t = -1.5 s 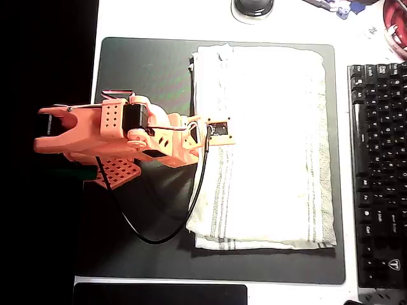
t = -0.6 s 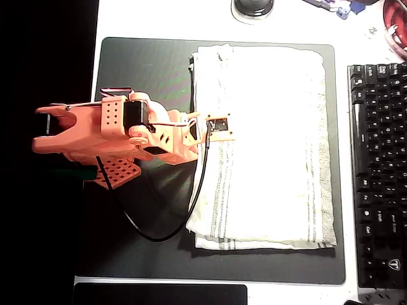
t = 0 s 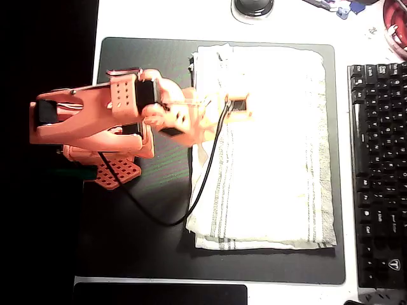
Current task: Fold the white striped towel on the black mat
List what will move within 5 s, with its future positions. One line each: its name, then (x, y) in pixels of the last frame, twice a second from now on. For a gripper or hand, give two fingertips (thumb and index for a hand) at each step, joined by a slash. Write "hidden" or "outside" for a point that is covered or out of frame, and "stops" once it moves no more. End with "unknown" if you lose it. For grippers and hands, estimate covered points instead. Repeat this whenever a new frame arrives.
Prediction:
white striped towel: (262, 147) (262, 147) (262, 147) (262, 147) (262, 149) (262, 150) (262, 151) (263, 147) (269, 147) (264, 171) (258, 194)
orange robot gripper: (205, 137)/(205, 132) (220, 114)/(222, 105) (234, 90)/(238, 78) (249, 67)/(254, 51) (247, 73)/(252, 57) (244, 78)/(250, 63) (242, 84)/(248, 69) (248, 74)/(251, 67) (270, 72)/(272, 67) (257, 125)/(260, 120) (245, 178)/(248, 173)
human hand: outside outside outside (39, 233)/(72, 198) (42, 237)/(74, 203) (44, 241)/(77, 209) (46, 245)/(79, 214) (22, 254)/(58, 211) (13, 301)/(51, 285) outside outside

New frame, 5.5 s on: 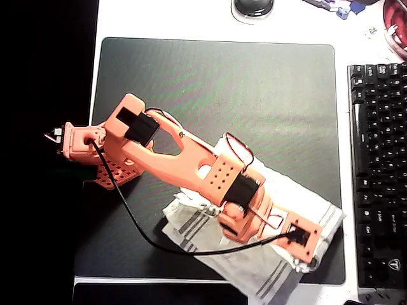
white striped towel: (253, 217) (242, 223) (241, 229) (241, 229) (241, 229) (240, 229) (251, 219) (262, 207) (266, 203) stops
orange robot gripper: (233, 231)/(236, 227) (210, 243)/(214, 239) (203, 258)/(212, 252) (217, 260)/(234, 247) (291, 227)/(301, 205) (288, 233)/(296, 216) (301, 212)/(304, 202) (307, 182)/(308, 174) (304, 176)/(306, 159) (259, 154)/(261, 141) (215, 151)/(215, 142)

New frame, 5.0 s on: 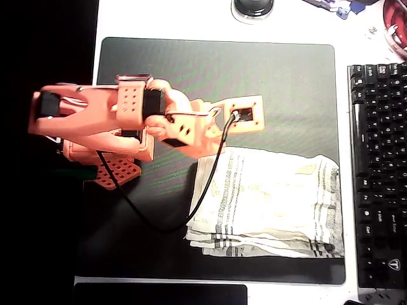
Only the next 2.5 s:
orange robot gripper: (215, 151)/(215, 142) (202, 157)/(202, 151) (194, 156)/(195, 151) stops

